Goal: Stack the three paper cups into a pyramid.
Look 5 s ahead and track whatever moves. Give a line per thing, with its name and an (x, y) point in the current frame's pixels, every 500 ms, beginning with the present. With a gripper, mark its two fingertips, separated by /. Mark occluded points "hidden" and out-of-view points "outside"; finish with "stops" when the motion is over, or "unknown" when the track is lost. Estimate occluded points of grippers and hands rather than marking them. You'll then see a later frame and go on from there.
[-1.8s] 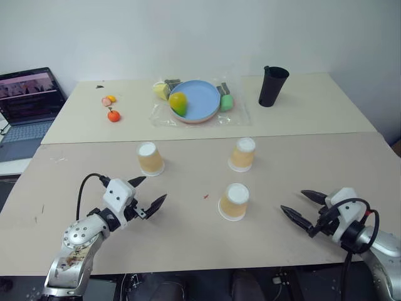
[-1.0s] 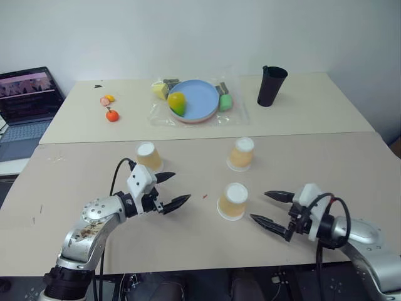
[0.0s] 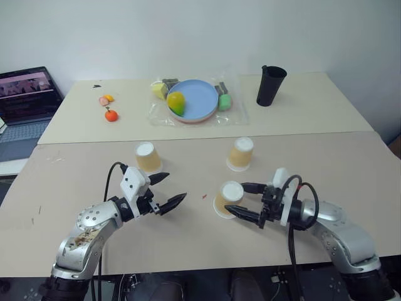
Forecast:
tan paper cup: (229, 200) (226, 192) (195, 184) (183, 177) stops
tan paper cup: (240, 155) (238, 154) (237, 154) (235, 154) (234, 154) (234, 154) (234, 154) (234, 154) (234, 154) (232, 153) (231, 155)
left gripper: (170, 174)/(187, 193) (159, 186)/(177, 204) (155, 192)/(173, 207) (154, 197)/(173, 211) (160, 195)/(178, 210) (168, 192)/(185, 207) (169, 185)/(185, 205) (166, 174)/(182, 198) (161, 169)/(180, 190) (160, 172)/(180, 192) (159, 175)/(179, 194)
right gripper: (238, 185)/(224, 206) (231, 177)/(219, 192) (201, 168)/(189, 186) (186, 162)/(176, 180) (203, 159)/(192, 178) (225, 157)/(214, 175) (258, 155)/(242, 170) (268, 155)/(250, 167) (255, 149)/(239, 163) (246, 143)/(231, 157) (239, 142)/(226, 157)

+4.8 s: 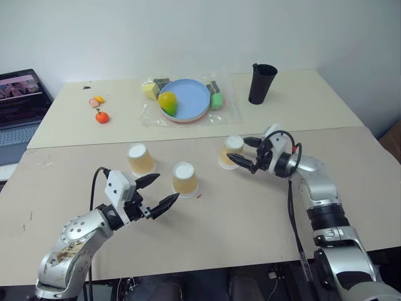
tan paper cup: (231, 153) (229, 162) (226, 174) (218, 182) (213, 180) stops
left gripper: (160, 174)/(180, 193) (159, 176)/(179, 195) (159, 177)/(179, 196) (157, 177)/(177, 197) (150, 180)/(171, 198) (152, 179)/(173, 197) (158, 176)/(179, 194) (145, 169)/(167, 183) (133, 162)/(156, 171) (124, 156)/(148, 161) (128, 151)/(151, 153)
right gripper: (241, 139)/(226, 154) (238, 149)/(225, 164) (235, 160)/(225, 177) (227, 168)/(219, 186) (221, 165)/(213, 184) (223, 164)/(213, 186) (236, 164)/(229, 182) (244, 156)/(235, 174) (253, 148)/(240, 167) (260, 141)/(245, 160) (261, 140)/(245, 158)

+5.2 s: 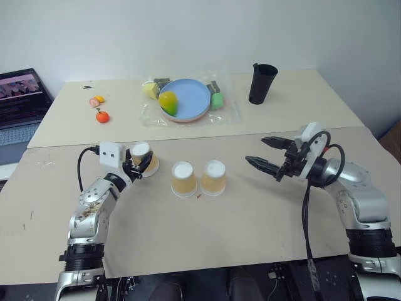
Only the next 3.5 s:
tan paper cup: (145, 159) (157, 123) (190, 117) (206, 136) (202, 149) (200, 153) (200, 156) (200, 156)
left gripper: (130, 149)/(152, 150) (140, 109)/(164, 114) (172, 99)/(196, 107) (195, 114)/(213, 129) (193, 128)/(209, 145) (191, 130)/(208, 150) (200, 125)/(214, 144) (195, 95)/(211, 109)
right gripper: (261, 139)/(245, 157) (261, 143)/(246, 161) (258, 155)/(247, 181) (257, 158)/(245, 184) (255, 158)/(243, 184) (254, 158)/(242, 183) stops

